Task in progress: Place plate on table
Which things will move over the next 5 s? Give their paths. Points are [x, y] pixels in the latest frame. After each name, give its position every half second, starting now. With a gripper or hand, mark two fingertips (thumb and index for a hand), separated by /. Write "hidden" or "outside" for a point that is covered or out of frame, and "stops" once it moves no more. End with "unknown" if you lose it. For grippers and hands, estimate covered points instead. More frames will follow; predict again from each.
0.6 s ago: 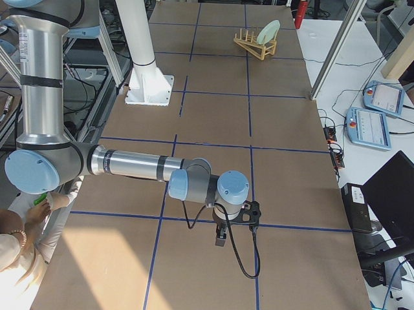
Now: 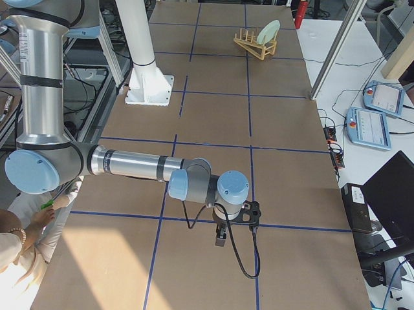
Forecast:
pale green plate: [268, 32] [268, 32] [268, 32] [268, 32] [268, 32] [268, 32] [269, 32] [272, 26] [275, 17] [253, 36] [231, 56]
green-handled stick tool: [57, 196] [59, 198] [62, 200] [62, 200] [61, 199] [60, 199] [63, 202] [64, 204] stops
right gripper: outside outside outside outside outside [272, 21]/[283, 17] [276, 20]/[282, 19] [281, 15]/[284, 15] [287, 8]/[289, 6] [264, 35]/[266, 33] [242, 62]/[243, 60]
hand on the right: [50, 207]/[54, 211] [50, 210]/[55, 213] [50, 214]/[56, 216] [50, 215]/[55, 217] [50, 215]/[55, 217] [50, 215]/[55, 217] [53, 214]/[58, 215] stops

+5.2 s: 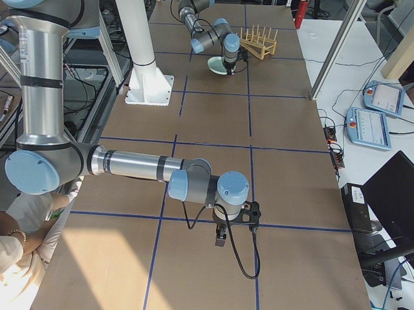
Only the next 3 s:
right gripper: [231, 75]/[232, 73] [233, 71]/[235, 68] [235, 68]/[237, 65] outside outside outside outside
hand on the right: [54, 216]/[59, 216] [54, 216]/[59, 216] [55, 216]/[60, 215] [55, 214]/[61, 214] [56, 212]/[62, 212] [57, 209]/[64, 209] [59, 205]/[66, 205]

